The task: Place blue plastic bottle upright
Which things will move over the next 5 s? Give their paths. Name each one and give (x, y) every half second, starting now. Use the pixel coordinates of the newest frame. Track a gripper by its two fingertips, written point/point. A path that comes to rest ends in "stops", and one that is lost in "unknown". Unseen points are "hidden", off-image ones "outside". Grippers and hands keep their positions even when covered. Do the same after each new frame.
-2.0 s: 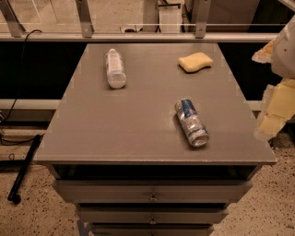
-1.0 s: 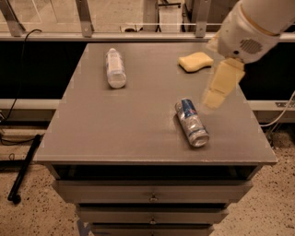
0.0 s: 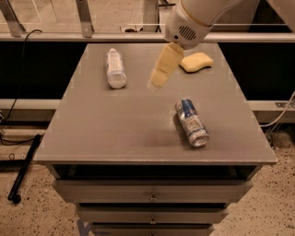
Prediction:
clear plastic water bottle: (116, 69) (116, 69) (116, 69) (116, 69) (116, 69) (116, 69) (116, 69) (118, 62) (117, 51) (128, 44) (143, 40)
robot gripper with yellow fingers: (152, 88)/(169, 37) (126, 76)/(148, 33) (104, 67)/(134, 30) (96, 64)/(132, 38) (94, 64)/(137, 48) (97, 68)/(140, 52) (100, 70)/(139, 57) (106, 65)/(129, 58) (106, 55)/(125, 47) (115, 45)/(126, 36) (131, 40)/(137, 31)

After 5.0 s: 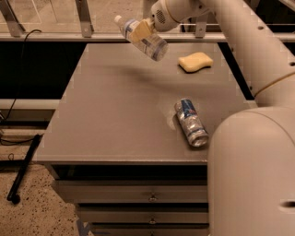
clear plastic water bottle: (143, 40) (157, 40) (157, 41) (175, 46) (192, 50) (205, 51) (214, 52) (216, 54) (218, 56) (219, 58) (221, 61)
robot gripper with yellow fingers: (131, 40)/(137, 31) (148, 42)/(152, 34) (148, 43)/(152, 35) (166, 48)/(171, 39) (183, 52)/(189, 42) (196, 53)/(202, 43) (207, 56)/(213, 46) (212, 59)/(219, 48) (214, 61)/(223, 51) (216, 64)/(224, 53) (217, 67)/(225, 56)

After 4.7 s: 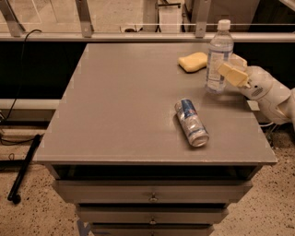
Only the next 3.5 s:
clear plastic water bottle: (219, 59) (222, 62) (223, 64) (224, 66) (224, 69) (227, 70) stops
robot gripper with yellow fingers: (216, 65)/(224, 53) (218, 68)/(226, 57) (220, 71)/(228, 59) (221, 74)/(229, 61) (222, 77)/(230, 63) (230, 96)/(238, 62) (239, 96)/(242, 55) (246, 93)/(244, 49)

